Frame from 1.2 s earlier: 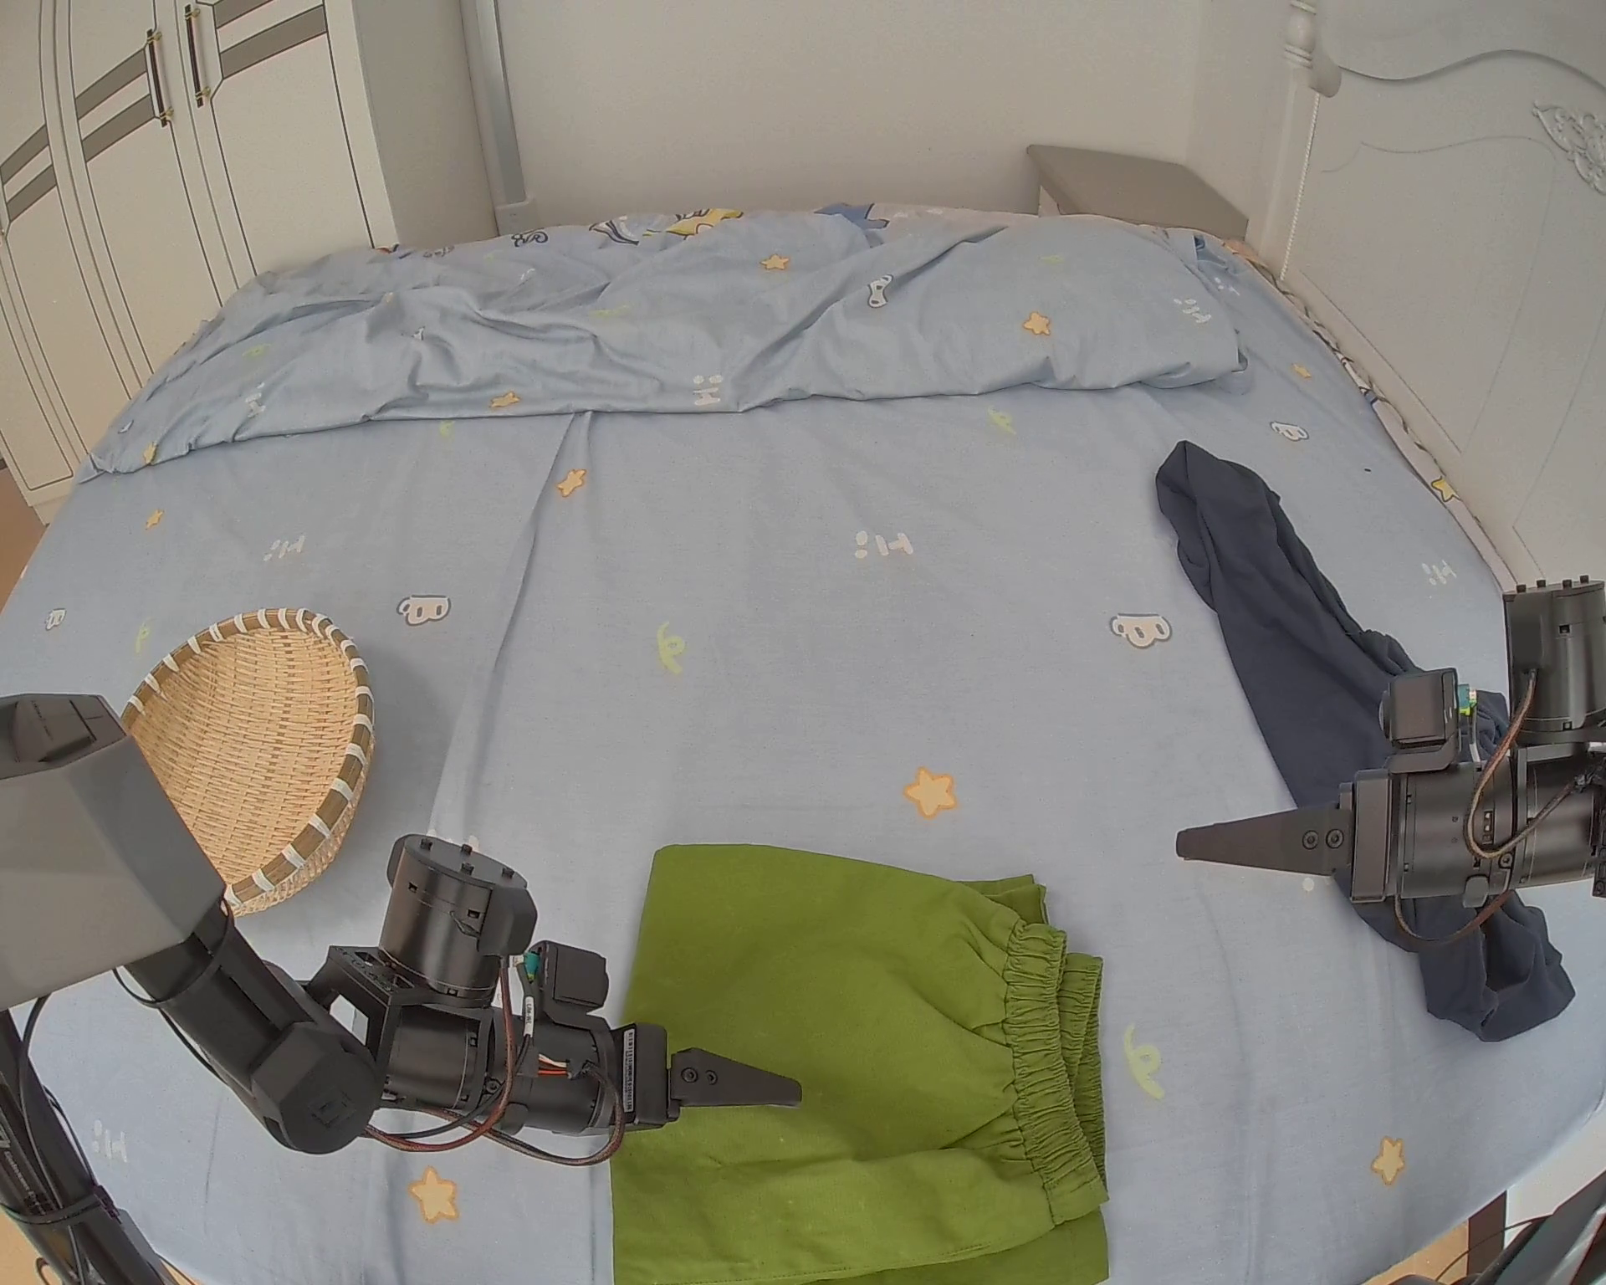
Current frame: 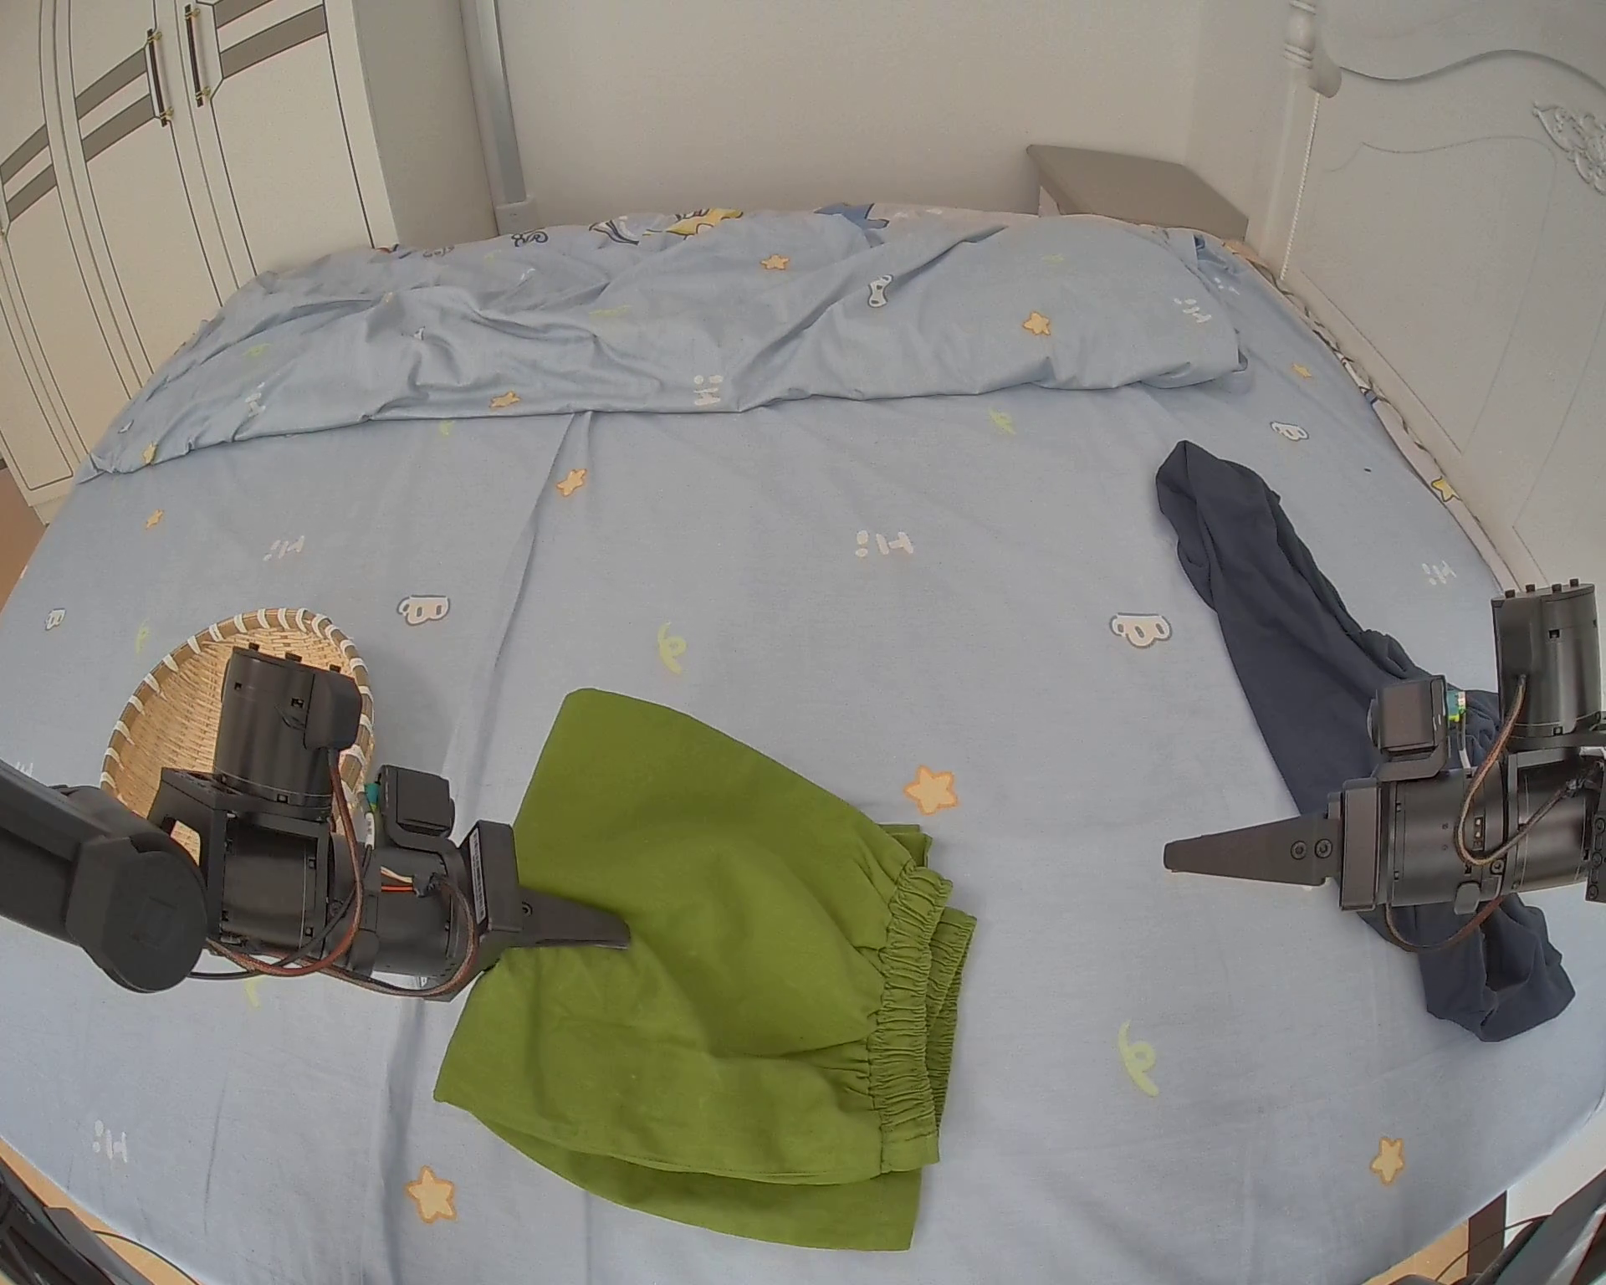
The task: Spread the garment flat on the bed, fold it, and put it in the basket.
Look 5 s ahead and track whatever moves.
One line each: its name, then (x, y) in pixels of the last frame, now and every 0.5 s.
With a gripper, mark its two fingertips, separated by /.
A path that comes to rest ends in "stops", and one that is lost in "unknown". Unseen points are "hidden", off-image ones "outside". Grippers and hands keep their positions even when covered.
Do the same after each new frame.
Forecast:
green shorts: (713, 974) (697, 956) (672, 922) (646, 894) (642, 891) (660, 899) (682, 931) (644, 898) (567, 813) (490, 729) (461, 695)
robot's left gripper: (611, 927)/(618, 921) (595, 889)/(602, 883) (580, 859)/(588, 853) (540, 826)/(547, 820) (540, 826)/(547, 820) (552, 850)/(560, 844) (639, 903)/(649, 903) (671, 666)/(682, 665) (432, 352)/(439, 345) (392, 664)/(398, 658) (377, 755)/(383, 749)
robot's right gripper: (1163, 859)/(1216, 850) (1160, 861)/(1214, 852) (1157, 866)/(1211, 856) (1148, 877)/(1204, 865) (1147, 877)/(1203, 865) (1150, 874)/(1206, 863) (1157, 871)/(1212, 860) (1160, 866)/(1219, 855) (1159, 867)/(1219, 856) (1157, 872)/(1216, 860) (1144, 897)/(1203, 877)

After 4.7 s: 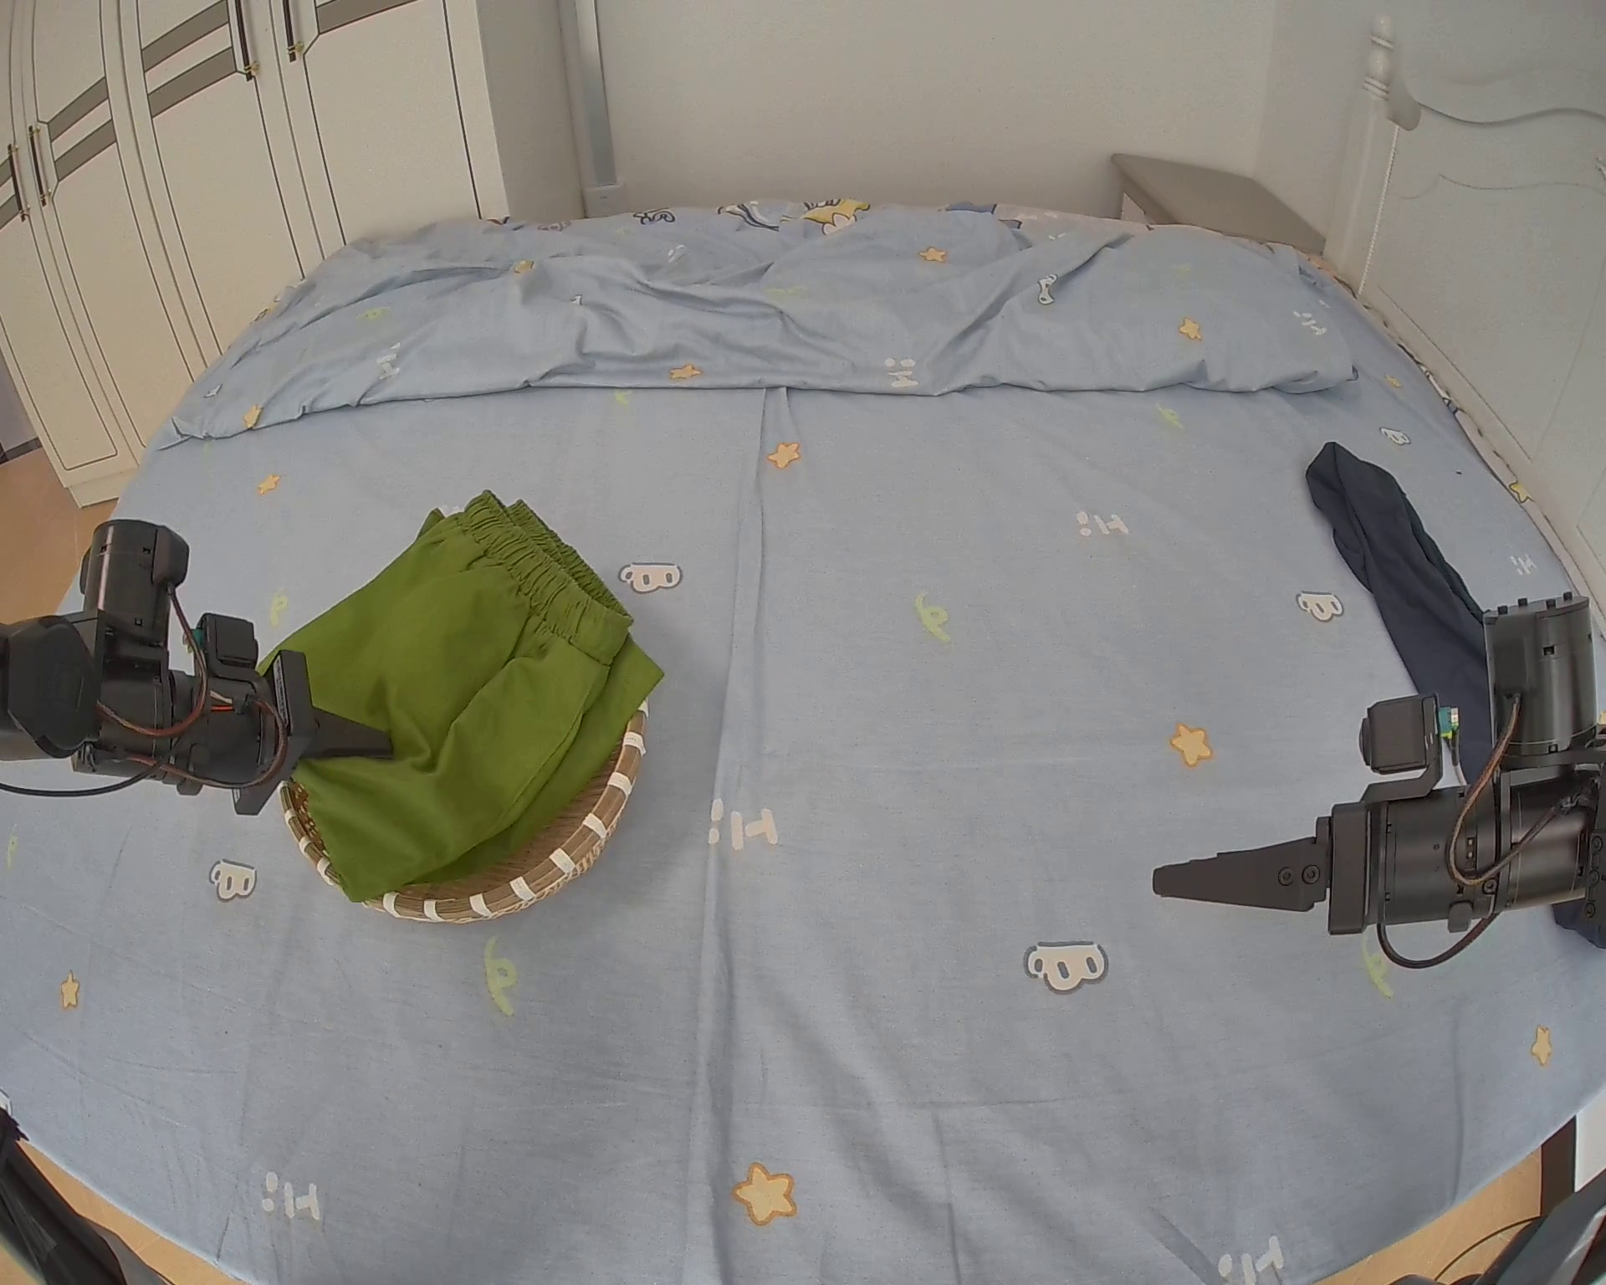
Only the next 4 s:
robot's left gripper: (376, 743)/(382, 737) (390, 756)/(396, 751) (363, 802)/(452, 750) (201, 752)/(317, 712) (34, 860)/(128, 844) (48, 1084)/(134, 1105) (68, 1067)/(174, 1128) (69, 1074)/(170, 1127) (74, 1078)/(186, 1140)
robot's right gripper: (1151, 884)/(1210, 868) (1143, 898)/(1202, 878) (1143, 897)/(1202, 876) (1205, 872)/(1254, 841) (1440, 1041)/(1456, 941) (1461, 1159)/(1514, 1061) (1540, 1034)/outside (1519, 1067)/(1599, 1016) (1514, 1073)/(1598, 1016)

